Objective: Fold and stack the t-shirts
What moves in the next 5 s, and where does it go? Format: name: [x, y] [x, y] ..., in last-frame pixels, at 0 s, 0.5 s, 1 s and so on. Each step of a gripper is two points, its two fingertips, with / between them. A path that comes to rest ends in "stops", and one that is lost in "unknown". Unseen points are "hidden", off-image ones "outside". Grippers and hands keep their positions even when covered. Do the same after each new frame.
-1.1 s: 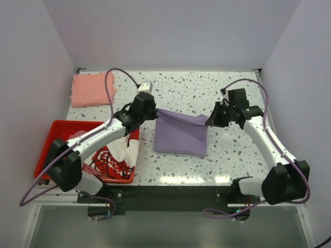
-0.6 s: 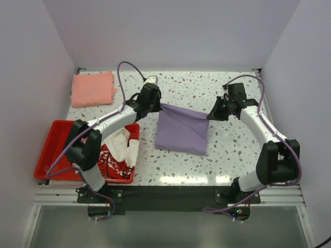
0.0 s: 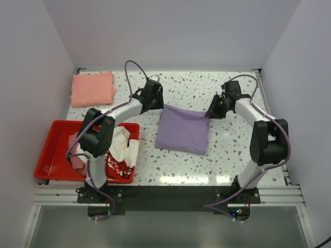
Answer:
purple t-shirt: [183, 130] [183, 131] [183, 131] [184, 129] [184, 129] [184, 129] [185, 130] [180, 128] [173, 125] [152, 108] [136, 97]
robot's left gripper: [157, 105]/[163, 105] [157, 104]/[172, 103] [164, 112]/[179, 112] [164, 116]/[178, 116] [155, 118]/[171, 118] [153, 125]/[167, 125] [164, 128]/[170, 128] [167, 127]/[168, 127] [154, 115]/[155, 115] [136, 92]/[136, 92] [116, 81]/[116, 81]
robot's right gripper: [205, 115]/[209, 117] [198, 108]/[211, 114] [191, 119]/[204, 124] [191, 116]/[204, 121] [198, 113]/[213, 117] [204, 123]/[221, 126] [207, 125]/[224, 127] [207, 126]/[224, 129] [208, 127]/[225, 129] stops

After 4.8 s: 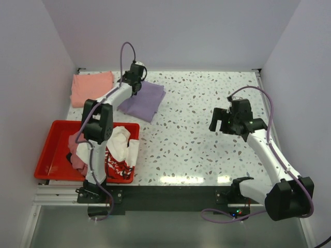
purple t-shirt: [143, 100] [127, 93] [117, 86] [108, 81] [102, 78] [97, 81] [94, 85] [93, 88] stops
robot's left gripper: [125, 87]/[125, 87] [111, 78]/[111, 78] [107, 69]/[107, 69] [103, 64]/[103, 64] [99, 59]/[100, 60] [85, 66]/[85, 66] [78, 77]/[78, 77] [65, 75]/[81, 74] [80, 64]/[97, 59] [120, 97]/[137, 95] [120, 118]/[139, 115]

